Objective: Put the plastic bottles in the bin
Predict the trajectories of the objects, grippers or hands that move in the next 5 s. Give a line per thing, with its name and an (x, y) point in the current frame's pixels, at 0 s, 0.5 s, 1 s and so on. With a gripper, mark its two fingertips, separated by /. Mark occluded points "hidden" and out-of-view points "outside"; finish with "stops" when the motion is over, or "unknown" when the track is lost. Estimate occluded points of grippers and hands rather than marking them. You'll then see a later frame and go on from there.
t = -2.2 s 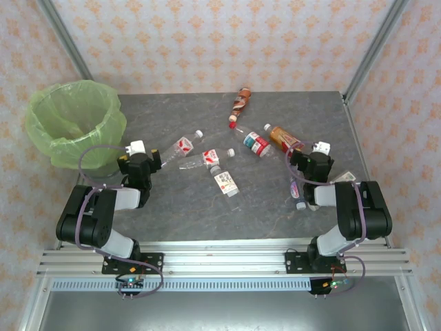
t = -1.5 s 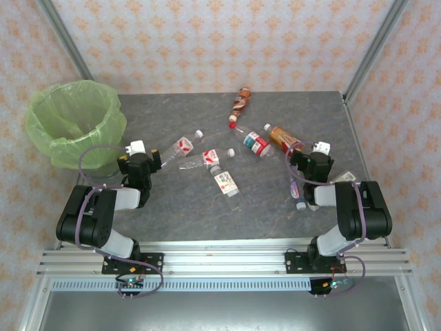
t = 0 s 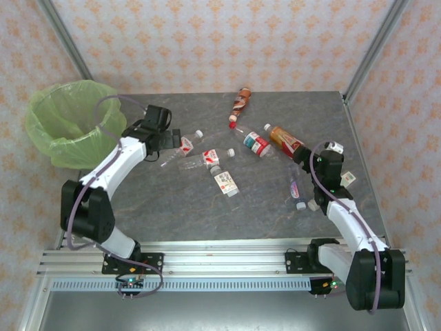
clear bottle with red and white label: (181, 148) (181, 146) (182, 143) (183, 143) (182, 142) (175, 126) (154, 93) (126, 78) (105, 86) (85, 94) (73, 99)
robot's left gripper: (148, 140)/(173, 138) (162, 143)/(185, 147) (173, 145)/(192, 152) (175, 147)/(189, 151) (175, 143)/(187, 145) (172, 127)/(184, 129) (147, 95)/(163, 95) (102, 70)/(121, 66) (54, 74)/(70, 67) (69, 104)/(83, 96) (70, 113)/(88, 99)
robot's right gripper: (302, 149)/(323, 160) (302, 146)/(321, 158) (302, 147)/(322, 159) (300, 152)/(319, 164) (291, 154)/(310, 164) (282, 147)/(301, 155) (279, 137)/(297, 145) (281, 135)/(300, 143) (285, 139)/(304, 146) (286, 141)/(305, 149) (285, 144)/(305, 151)

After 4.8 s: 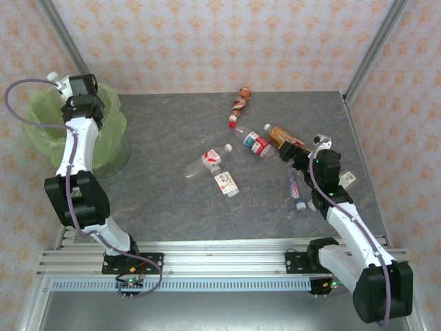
clear bottle with red and white label: (73, 99) hidden hidden hidden (85, 132) stops
clear bottle with purple label: (296, 187) (296, 187) (296, 187) (296, 187) (296, 187) (296, 187) (296, 187) (293, 190) (288, 181) (275, 161) (262, 148)
robot's left gripper: (71, 111)/(87, 100) (73, 114)/(91, 99) (69, 105)/(91, 85) (91, 87)/(117, 71) (129, 100)/(153, 87) (134, 111)/(157, 99) (135, 113)/(157, 101) (138, 116)/(160, 104) (145, 118)/(167, 107) (187, 122)/(209, 119) (240, 147)/(258, 154)
robot's right gripper: (285, 143)/(305, 150) (285, 145)/(304, 152) (287, 147)/(307, 155) (287, 156)/(308, 166) (286, 164)/(308, 174) (281, 168)/(304, 172) (281, 173)/(300, 174) (285, 174)/(298, 175) (285, 159)/(295, 162) (277, 138)/(284, 142) (266, 124)/(270, 129)

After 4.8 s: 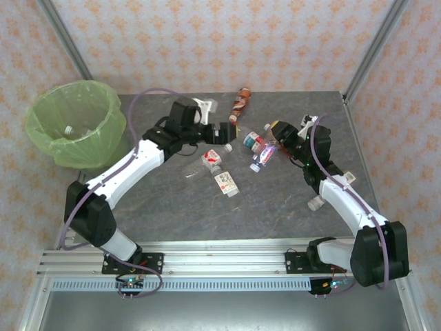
clear bottle with purple label: (267, 151) (256, 143) (255, 143) (251, 140) (236, 130) (206, 119) (161, 102) (117, 87) (83, 89) hidden hidden
robot's left gripper: (216, 130)/(236, 131) (250, 150)/(266, 158) (252, 150)/(264, 156) (251, 148)/(260, 153) (233, 140)/(246, 143) (201, 129)/(215, 129) (161, 114)/(177, 113) (103, 95)/(121, 90) (61, 101)/(77, 92) (71, 110)/(87, 100) (80, 114)/(99, 101)
robot's right gripper: (273, 125)/(278, 130) (259, 119)/(263, 124) (258, 119)/(262, 124) (257, 118)/(267, 128) (273, 117)/(287, 131) (277, 134)/(295, 148) stops

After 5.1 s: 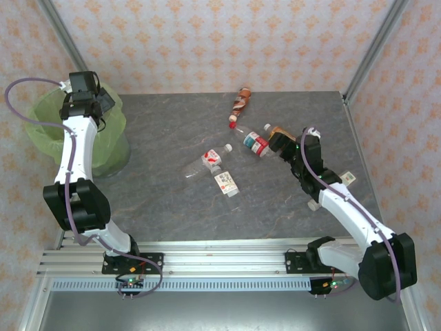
clear bottle with red and white label: (207, 161) (207, 161) (207, 161) (207, 161) (207, 161) (207, 160) (206, 158) (205, 155) (207, 155) (207, 155) (201, 147)
robot's left gripper: (81, 114)/(101, 100) (81, 110)/(105, 93) (124, 109)/(152, 100) (170, 118)/(197, 124) (189, 141)/(210, 152) (196, 150)/(214, 164) (197, 152)/(212, 165) (197, 152)/(210, 162) (204, 153)/(215, 162) (205, 153)/(215, 161) (198, 147)/(209, 153)
robot's right gripper: (276, 137)/(296, 149) (275, 138)/(295, 150) (275, 139)/(294, 151) (276, 139)/(295, 151) (275, 141)/(294, 153) (262, 152)/(282, 159) (255, 160)/(274, 162) (256, 161)/(275, 159) (256, 161)/(275, 158) (256, 161)/(275, 159) (252, 164)/(270, 162)

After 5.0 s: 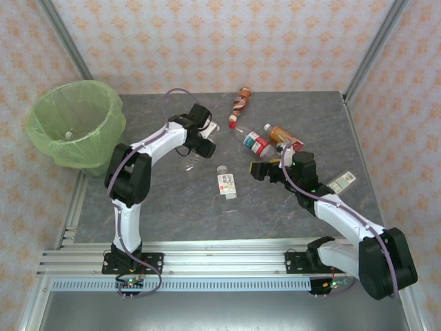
clear bottle with red and white label: (201, 147) (196, 141) (179, 122) (162, 102) (135, 84) (89, 77) (67, 81) (80, 102) hidden hidden hidden
robot's left gripper: (198, 147)/(209, 153) (193, 140)/(205, 144) (178, 121)/(192, 124) (158, 105)/(174, 107) (124, 77)/(143, 75) (70, 77)/(89, 70) (55, 88)/(71, 78) (69, 96)/(83, 85) (76, 108)/(92, 95) (84, 112)/(102, 96) (86, 108)/(106, 90)
robot's right gripper: (252, 164)/(270, 162) (231, 175)/(249, 167) (225, 169)/(242, 158) (226, 164)/(244, 153) (227, 162)/(246, 151) (231, 162)/(251, 152) stops

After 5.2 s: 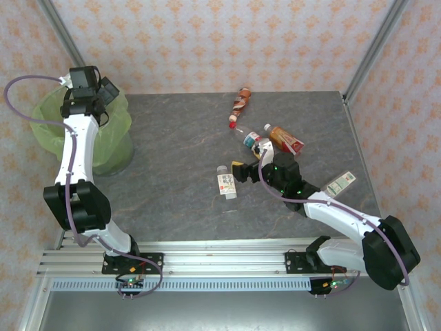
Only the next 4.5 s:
square bottle with green and white label: (333, 190) (333, 190) (333, 190) (333, 190) (333, 190) (333, 190) (332, 189) (332, 189) (331, 188) (334, 175)
robot's left gripper: (85, 107)/(106, 89) (96, 97)/(120, 80) (140, 106)/(167, 96) (159, 124)/(184, 116) (161, 130)/(186, 124) (161, 130)/(187, 125) (162, 131)/(187, 126) stops
robot's right gripper: (234, 162)/(254, 152) (244, 162)/(266, 157) (263, 162)/(287, 165) (314, 159)/(335, 174) (317, 178)/(332, 194) (318, 177)/(333, 192) (318, 181)/(333, 197) (311, 190)/(323, 202) (314, 196)/(321, 203) (317, 191)/(324, 199)

